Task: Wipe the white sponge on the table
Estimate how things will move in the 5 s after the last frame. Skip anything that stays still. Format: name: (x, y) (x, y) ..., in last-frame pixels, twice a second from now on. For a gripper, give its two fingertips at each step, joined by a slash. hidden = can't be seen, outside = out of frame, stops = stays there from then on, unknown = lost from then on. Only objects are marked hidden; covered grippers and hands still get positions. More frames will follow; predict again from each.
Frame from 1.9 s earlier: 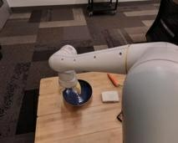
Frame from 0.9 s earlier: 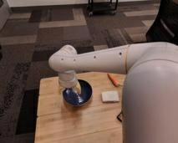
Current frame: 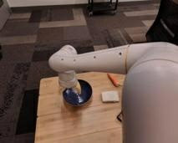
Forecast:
robot's right gripper: (62, 94)/(79, 92) (62, 94)/(79, 92) (62, 94)/(79, 92) (62, 94)/(79, 92) (62, 94)/(79, 92) (67, 93)/(84, 92) (83, 93)/(100, 93) (92, 95)/(107, 87) (94, 97)/(104, 84) (94, 97)/(104, 84) (99, 95)/(107, 82)

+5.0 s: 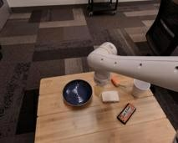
white sponge: (110, 97) (110, 97) (110, 97) (110, 97) (110, 97) (110, 97) (110, 97) (110, 97) (109, 97) (107, 98) (98, 99)
robot's right gripper: (99, 95)/(107, 82) (109, 96)/(115, 82) (106, 97)/(108, 84) (106, 96)/(106, 82) (108, 97)/(106, 82) (109, 98)/(108, 84) (109, 93)/(109, 91) (111, 94)/(111, 93) (112, 96)/(112, 95) (103, 99)/(103, 98) (99, 96)/(98, 95)

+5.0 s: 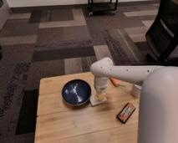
white sponge: (98, 99) (107, 91) (107, 91) (107, 91) (108, 93) (110, 102) (105, 107) (95, 113) stops
robot's right gripper: (99, 96)/(98, 95) (114, 90)/(114, 89) (114, 91)/(114, 90) (108, 87)/(108, 86) (108, 89)/(108, 88) (111, 100)/(111, 99) (101, 105)/(100, 104) (91, 110)/(90, 109) (96, 106)/(94, 102) stops

